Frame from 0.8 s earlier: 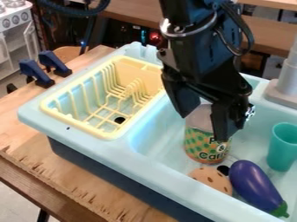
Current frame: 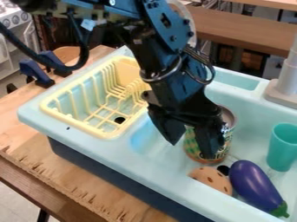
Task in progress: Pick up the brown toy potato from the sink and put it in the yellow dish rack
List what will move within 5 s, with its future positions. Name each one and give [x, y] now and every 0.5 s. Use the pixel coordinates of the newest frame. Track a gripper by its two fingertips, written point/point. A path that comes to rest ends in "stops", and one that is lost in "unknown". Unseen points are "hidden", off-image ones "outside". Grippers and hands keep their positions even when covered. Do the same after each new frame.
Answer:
brown toy potato: [210, 184] [210, 184] [211, 184] [213, 184] [199, 145] [173, 102] [123, 87] [93, 90] [107, 101] [120, 109] [124, 112]
black robot gripper: [174, 143]/[209, 158] [186, 165]/[222, 181] [195, 179]/[229, 196] [198, 182]/[230, 198] [180, 143]/[211, 158] [149, 98]/[180, 112] [103, 88]/[131, 95] [75, 95]/[102, 94] [91, 104]/[117, 104] [105, 94]/[134, 96] [109, 71]/[144, 74]

